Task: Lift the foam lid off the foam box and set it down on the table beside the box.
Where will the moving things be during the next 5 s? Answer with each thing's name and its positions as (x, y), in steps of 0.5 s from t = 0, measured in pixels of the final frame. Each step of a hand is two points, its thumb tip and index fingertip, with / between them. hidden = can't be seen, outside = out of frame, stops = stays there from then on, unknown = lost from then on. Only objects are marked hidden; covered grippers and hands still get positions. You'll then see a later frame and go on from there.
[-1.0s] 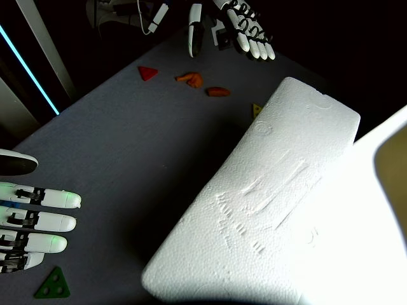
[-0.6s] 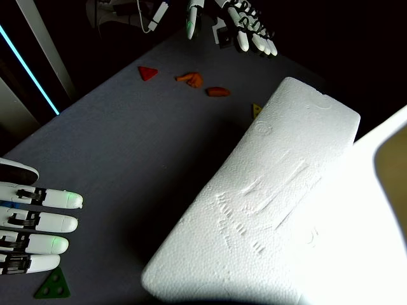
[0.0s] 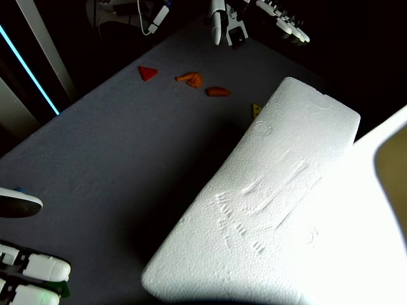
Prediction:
white foam lid: (268, 203) (268, 203) (268, 203) (268, 203) (269, 203) (270, 202) (269, 194) (262, 176) (235, 152) (208, 132) (182, 130)
left robot hand: (43, 205)/(70, 271) (96, 220)/(137, 293) (119, 246)/(155, 304) (137, 255)/(171, 304) (151, 251)/(184, 304) (156, 247)/(188, 304) (153, 238)/(184, 304) (139, 220)/(173, 301) (105, 192)/(146, 260) (73, 166)/(119, 225) (51, 152)/(89, 214)
right robot hand: (217, 44)/(291, 34) (244, 65)/(323, 59) (252, 76)/(331, 70) (259, 88)/(336, 83) (262, 94)/(338, 94) (261, 99)/(338, 100) (261, 93)/(340, 90) (259, 76)/(344, 64) (247, 56)/(331, 39) (233, 39)/(315, 21) (212, 38)/(289, 30)

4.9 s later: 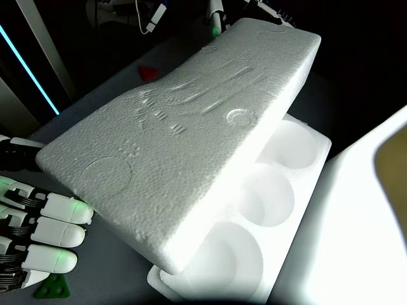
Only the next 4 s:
white foam lid: (186, 129) (165, 136) (157, 144) (154, 159) (156, 172) (158, 179) stops
left robot hand: (53, 151)/(93, 215) (43, 154)/(74, 212) (48, 163)/(76, 219) (55, 174)/(84, 232) (59, 186)/(89, 241) (63, 184)/(93, 238) (77, 164)/(117, 203) (92, 145)/(142, 168) (100, 133)/(156, 147)
right robot hand: (216, 37)/(294, 28) (195, 42)/(268, 37) (186, 51)/(254, 61) (183, 64)/(245, 80) (184, 75)/(240, 89) (186, 75)/(242, 88) (184, 71)/(242, 83) (181, 67)/(241, 77) (179, 65)/(241, 73)

